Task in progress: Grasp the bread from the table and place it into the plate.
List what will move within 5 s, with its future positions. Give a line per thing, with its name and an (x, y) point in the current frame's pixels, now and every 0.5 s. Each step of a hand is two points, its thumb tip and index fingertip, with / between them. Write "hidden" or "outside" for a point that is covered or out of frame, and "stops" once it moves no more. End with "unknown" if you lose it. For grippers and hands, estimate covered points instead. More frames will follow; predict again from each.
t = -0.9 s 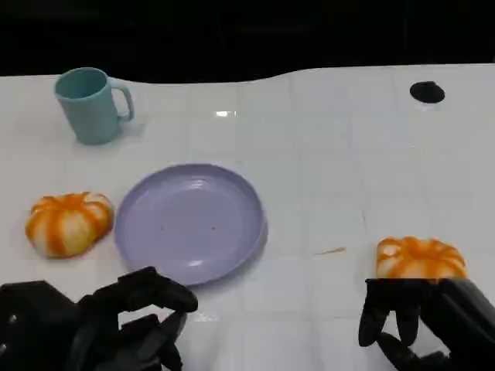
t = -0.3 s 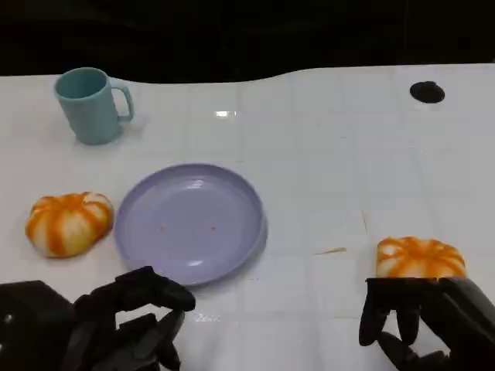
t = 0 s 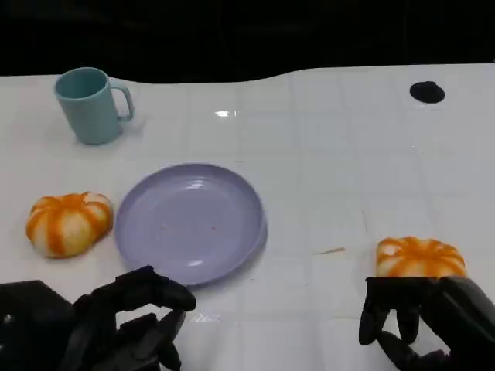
orange-striped bread roll: (420, 274) (420, 274) (420, 274) (420, 274) (420, 274) (420, 274) (418, 269) (414, 257) (408, 244) (376, 226) (323, 215)
left robot hand: (181, 312)/(193, 305) (180, 312)/(192, 304) (181, 312)/(193, 305) (182, 313)/(193, 305) (183, 314)/(193, 306) (185, 315)/(196, 307) (187, 315)/(198, 307) (187, 313)/(199, 306) (188, 313)/(200, 305) stops
right robot hand: (380, 334)/(365, 342) (377, 333)/(356, 329) (379, 328)/(347, 299) (402, 329)/(361, 266) (420, 327)/(372, 239) (424, 322)/(383, 249) (421, 313)/(388, 254) (408, 295)/(382, 244) (396, 278)/(376, 233) (364, 262)/(345, 218) (315, 253)/(293, 209)

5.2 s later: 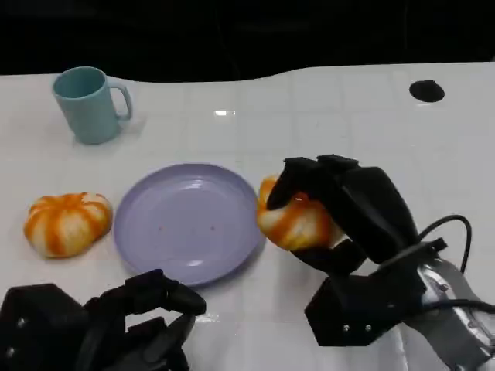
orange-striped bread roll: (301, 213) (259, 207) (222, 206) (209, 226) (204, 234) stops
right robot hand: (294, 251)/(270, 206) (254, 242)/(228, 201) (218, 237)/(189, 196) (210, 247)/(180, 182) (212, 251)/(179, 172) (224, 260)/(192, 183) (249, 274)/(221, 211) (300, 282)/(280, 263) (343, 301)/(327, 300) (381, 328)/(365, 328) (392, 332)/(377, 334)

